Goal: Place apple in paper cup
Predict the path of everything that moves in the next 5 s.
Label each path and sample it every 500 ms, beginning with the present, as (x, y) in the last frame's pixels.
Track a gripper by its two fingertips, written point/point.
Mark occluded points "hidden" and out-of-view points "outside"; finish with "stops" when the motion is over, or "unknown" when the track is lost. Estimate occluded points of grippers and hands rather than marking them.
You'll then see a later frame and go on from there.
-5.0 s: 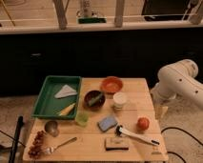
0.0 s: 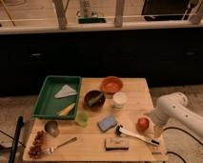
red apple: (143, 124) (142, 121) (141, 119) (140, 117) (139, 115) (138, 113) (137, 110) (136, 108) (135, 106) (134, 104) (134, 101)
robot's right gripper: (156, 137)/(146, 117) (154, 136)/(142, 116) (148, 131)/(141, 122) (143, 125)/(142, 124) (143, 123)/(142, 121) (141, 118)/(140, 117) (141, 114)/(140, 113) (140, 110)/(139, 109) (137, 106)/(136, 105) (135, 104)/(134, 103) (132, 103)/(131, 102)

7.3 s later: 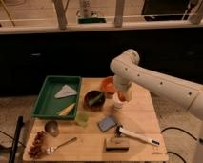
red apple: (124, 95) (122, 94) (121, 92) (121, 92) (119, 90) (120, 96) (120, 98) stops
robot's right gripper: (121, 95)/(120, 94) (120, 93)/(119, 92) (118, 92)/(117, 91) (121, 95)/(114, 89) (126, 98)/(111, 85) (127, 99)/(111, 85) (128, 99)/(112, 85) stops

